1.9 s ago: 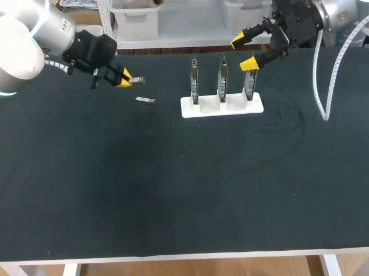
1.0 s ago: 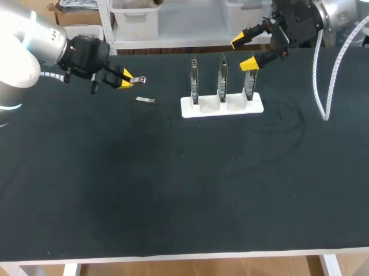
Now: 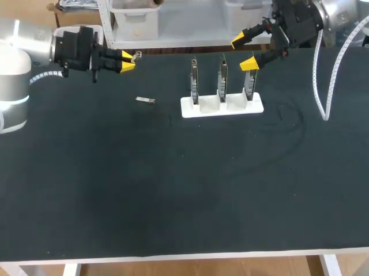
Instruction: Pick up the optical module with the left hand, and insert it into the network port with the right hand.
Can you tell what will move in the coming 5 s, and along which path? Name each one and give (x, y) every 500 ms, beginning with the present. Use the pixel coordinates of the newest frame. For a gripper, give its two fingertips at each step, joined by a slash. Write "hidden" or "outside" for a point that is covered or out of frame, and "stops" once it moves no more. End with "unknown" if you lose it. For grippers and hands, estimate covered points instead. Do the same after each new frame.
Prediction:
small silver optical module: (136, 57) (137, 57) (138, 41) (146, 35) (148, 34) (148, 34) (150, 26) (159, 27) (169, 27) (175, 27) (176, 29)
robot's left gripper: (133, 61)/(133, 65) (134, 61)/(134, 64) (133, 43)/(133, 47) (145, 33)/(145, 38) (146, 35)/(146, 39) (146, 35)/(146, 39) (151, 28)/(151, 32) (156, 36)/(156, 39) (176, 35)/(176, 38) stops

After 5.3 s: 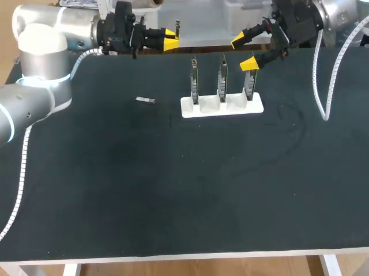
small silver optical module: (178, 30) (191, 27) (194, 28) (195, 31) (195, 31) (195, 31) (205, 29) (215, 29) (224, 32) (228, 34) (228, 34)
robot's left gripper: (179, 39)/(179, 42) (191, 34)/(191, 37) (198, 38)/(197, 41) (198, 40)/(197, 43) (198, 40)/(197, 43) (198, 40)/(197, 43) (200, 37)/(200, 40) (214, 41)/(214, 43) (224, 43)/(223, 46) (228, 45)/(228, 48) (228, 45)/(228, 48)

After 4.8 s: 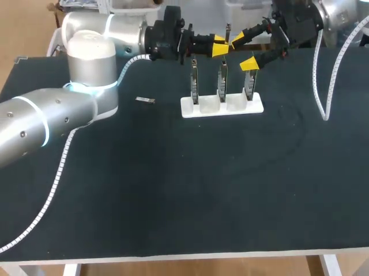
robot's right gripper: (241, 66)/(233, 45) (241, 66)/(233, 45) (241, 66)/(233, 45) (240, 58)/(231, 37) (235, 52)/(226, 28) (231, 47)/(222, 21) (230, 47)/(221, 21) (225, 46)/(216, 20) (228, 42)/(220, 15) (228, 42)/(220, 15) (225, 32)/(223, 25)

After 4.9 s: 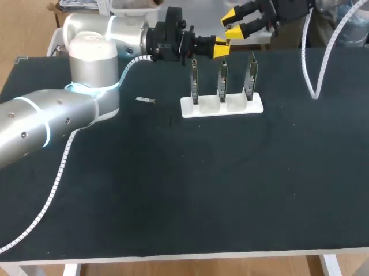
robot's left gripper: (230, 46)/(229, 49) (229, 46)/(229, 49) (230, 40)/(228, 55) (231, 38)/(228, 58) (225, 37)/(224, 56) (223, 51)/(222, 70) (218, 45)/(222, 67) (213, 47)/(217, 68) (213, 45)/(218, 67) stops

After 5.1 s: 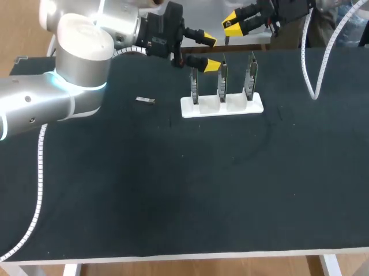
small silver optical module: (228, 33) (228, 33) (228, 33) (228, 33) (223, 34) (236, 42) (234, 48) (229, 49) (227, 47) stops
robot's right gripper: (225, 30)/(223, 26) (225, 30)/(223, 26) (225, 30)/(223, 26) (225, 30)/(223, 26) (219, 31)/(218, 26) (234, 39)/(233, 35) (233, 45)/(232, 41) (227, 47)/(226, 43) (225, 44)/(223, 40) (226, 50)/(224, 46) (225, 46)/(223, 42)

